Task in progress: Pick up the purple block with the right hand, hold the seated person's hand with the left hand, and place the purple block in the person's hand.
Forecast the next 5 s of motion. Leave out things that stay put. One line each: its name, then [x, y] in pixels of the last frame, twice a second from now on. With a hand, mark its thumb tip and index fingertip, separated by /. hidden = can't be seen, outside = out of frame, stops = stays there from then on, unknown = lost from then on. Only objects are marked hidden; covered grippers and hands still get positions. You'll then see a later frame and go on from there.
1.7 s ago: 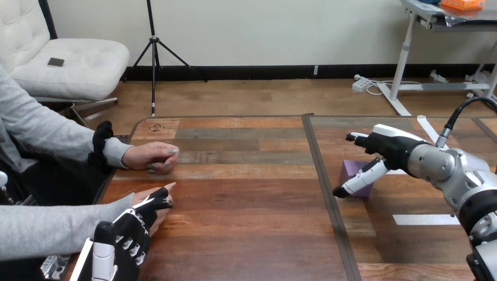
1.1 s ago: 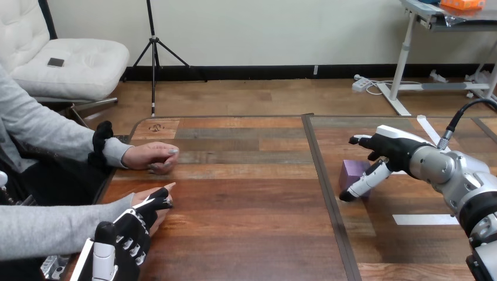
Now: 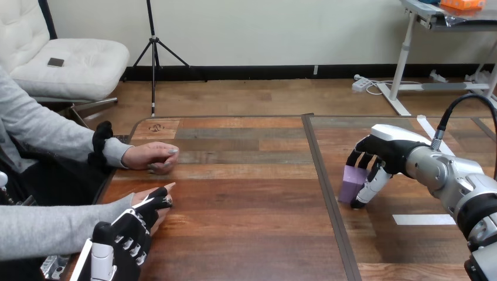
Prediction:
purple block: [354, 185] [356, 190] [357, 193] [356, 193] [356, 193] [355, 193] [349, 191] [349, 185] [355, 181] [360, 179] [362, 179]
left robot hand: [165, 191]/[172, 204] [164, 191]/[171, 204] [163, 190]/[171, 203] [163, 190]/[171, 203] [163, 190]/[171, 203] [164, 190]/[172, 204] [150, 206]/[174, 193] [157, 207]/[167, 164] [176, 203]/[166, 135] [177, 201]/[166, 125] [168, 201]/[162, 125]
right robot hand: [353, 205]/[348, 165] [352, 201]/[350, 170] [351, 199]/[350, 172] [350, 199]/[349, 172] [349, 200]/[349, 172] [349, 200]/[349, 172] [344, 198]/[343, 169] [344, 192]/[342, 163] [350, 188]/[348, 159] [356, 187]/[354, 157] [359, 186]/[358, 157]
human hand (nearer, with ring) on the left: [173, 185]/[171, 201] [173, 185]/[171, 201] [173, 185]/[171, 201] [173, 185]/[171, 201] [173, 185]/[171, 201] [173, 185]/[171, 201] [174, 185]/[172, 200] [176, 185]/[173, 199] [177, 185]/[173, 200] [177, 190]/[174, 203] [177, 195]/[175, 208]

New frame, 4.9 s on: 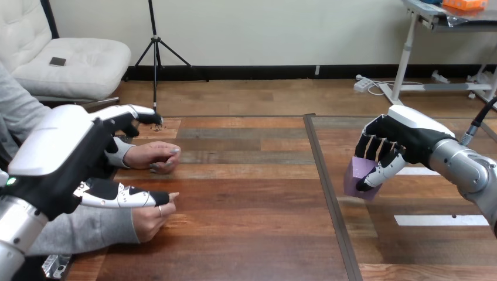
left robot hand: [168, 198]/[162, 123] [162, 222]/[162, 150] [153, 254]/[162, 188] [147, 253]/[157, 188] [140, 257]/[149, 189] [135, 255]/[141, 188] [131, 258]/[135, 189] [131, 263]/[136, 192] [131, 261]/[138, 191] [129, 257]/[134, 193] [128, 254]/[130, 196]
human hand (nearer, with ring) on the left: [177, 195]/[175, 207] [178, 196]/[175, 209] [178, 196]/[175, 210] [179, 196]/[175, 210] [180, 198]/[176, 211] [185, 200]/[180, 213] [191, 202]/[185, 214] [194, 204]/[187, 215] [195, 205]/[188, 217] [196, 207]/[189, 219] [197, 209]/[189, 221]

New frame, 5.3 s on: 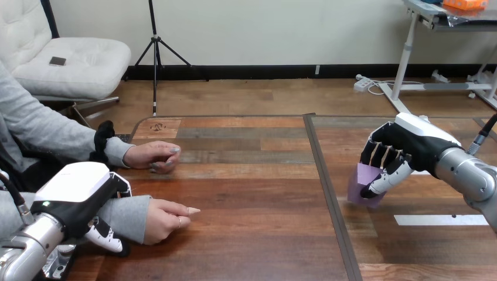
purple block: [366, 186] [366, 186] [366, 186] [366, 186] [357, 179] [348, 172] [334, 171] [316, 173] [299, 174] [282, 177] [266, 178]
left robot hand: [127, 251]/[128, 197] [127, 248]/[128, 195] [128, 245]/[127, 192] [129, 241]/[127, 189] [139, 230]/[134, 180] [148, 219]/[141, 170] [159, 210]/[150, 161] [167, 205]/[157, 156] [172, 201]/[162, 152] [175, 199]/[164, 151] [177, 199]/[166, 151]
right robot hand: [363, 193]/[363, 163] [363, 193]/[363, 163] [363, 193]/[363, 163] [363, 193]/[363, 163] [354, 187]/[355, 156] [345, 182]/[346, 149] [331, 181]/[332, 149] [313, 182]/[314, 150] [296, 184]/[298, 152] [279, 187]/[280, 155] [264, 187]/[264, 155]
human hand (nearer, with ring) on the left: [198, 210]/[189, 222] [198, 206]/[190, 218] [199, 201]/[191, 213] [199, 196]/[192, 209] [206, 185]/[205, 199] [212, 173]/[219, 189] [220, 159]/[237, 190] [228, 152]/[251, 192] [234, 150]/[257, 188] [237, 149]/[260, 185] [239, 148]/[262, 187]

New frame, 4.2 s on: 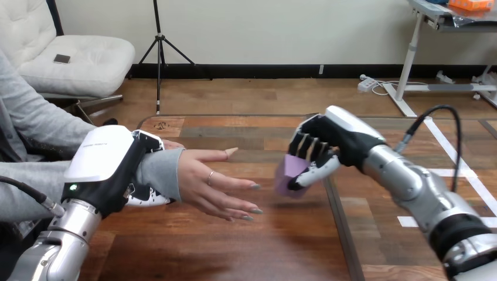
purple block: [293, 175] [275, 179] [259, 177] [250, 170] [243, 165] [237, 156] [233, 149] stops
left robot hand: [173, 199]/[163, 151] [175, 199]/[165, 151] [178, 199]/[166, 151] [179, 202]/[167, 152] [179, 203]/[168, 153] [180, 200]/[169, 151] [183, 195]/[171, 145] [185, 191]/[172, 141] [185, 190]/[172, 140] [186, 190]/[174, 140] [190, 189]/[179, 135]
right robot hand: [290, 186]/[291, 154] [272, 189]/[273, 156] [259, 186]/[258, 154] [249, 180]/[247, 147] [243, 175]/[241, 140] [237, 167]/[234, 132] [233, 161]/[229, 124] [231, 159]/[226, 122] [230, 160]/[225, 122] [230, 160]/[224, 122] [231, 159]/[223, 118]
human hand (nearer, with ring) on the left: [236, 149]/[259, 186] [238, 148]/[260, 185] [240, 148]/[262, 189] [238, 145]/[262, 204] [238, 145]/[231, 179] [239, 141]/[227, 170] [241, 136]/[244, 183] [241, 138]/[256, 194] [240, 141]/[254, 195] [239, 141]/[252, 196] [240, 137]/[252, 189]

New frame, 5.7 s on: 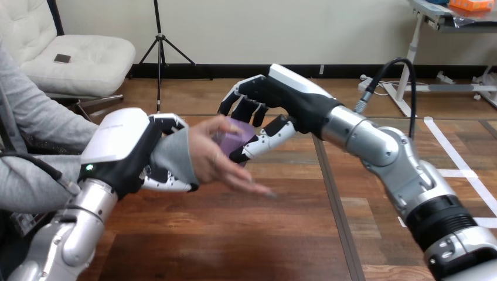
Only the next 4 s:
purple block: [235, 141] [237, 130] [235, 145] [218, 183] [184, 199] [158, 197] [152, 198] stops
left robot hand: [196, 187]/[187, 128] [209, 178]/[191, 114] [217, 181]/[200, 119] [219, 189]/[207, 136] [211, 185]/[206, 139] [185, 171]/[184, 128] [158, 182]/[155, 135] [155, 213]/[165, 168] [151, 227]/[173, 187]
right robot hand: [231, 158]/[221, 113] [239, 143]/[230, 102] [247, 128]/[238, 99] [255, 120]/[243, 102] [267, 121]/[253, 104] [294, 123]/[278, 105] [326, 138]/[308, 110] [349, 159]/[323, 137] [376, 198]/[332, 168]
human hand (nearer, with ring) on the left: [241, 132]/[251, 179] [239, 112]/[245, 145] [236, 124]/[245, 152] [216, 169]/[229, 202] [181, 189]/[203, 219] [151, 187]/[185, 208] [141, 188]/[181, 204] [142, 191]/[178, 205] [145, 196]/[178, 205]

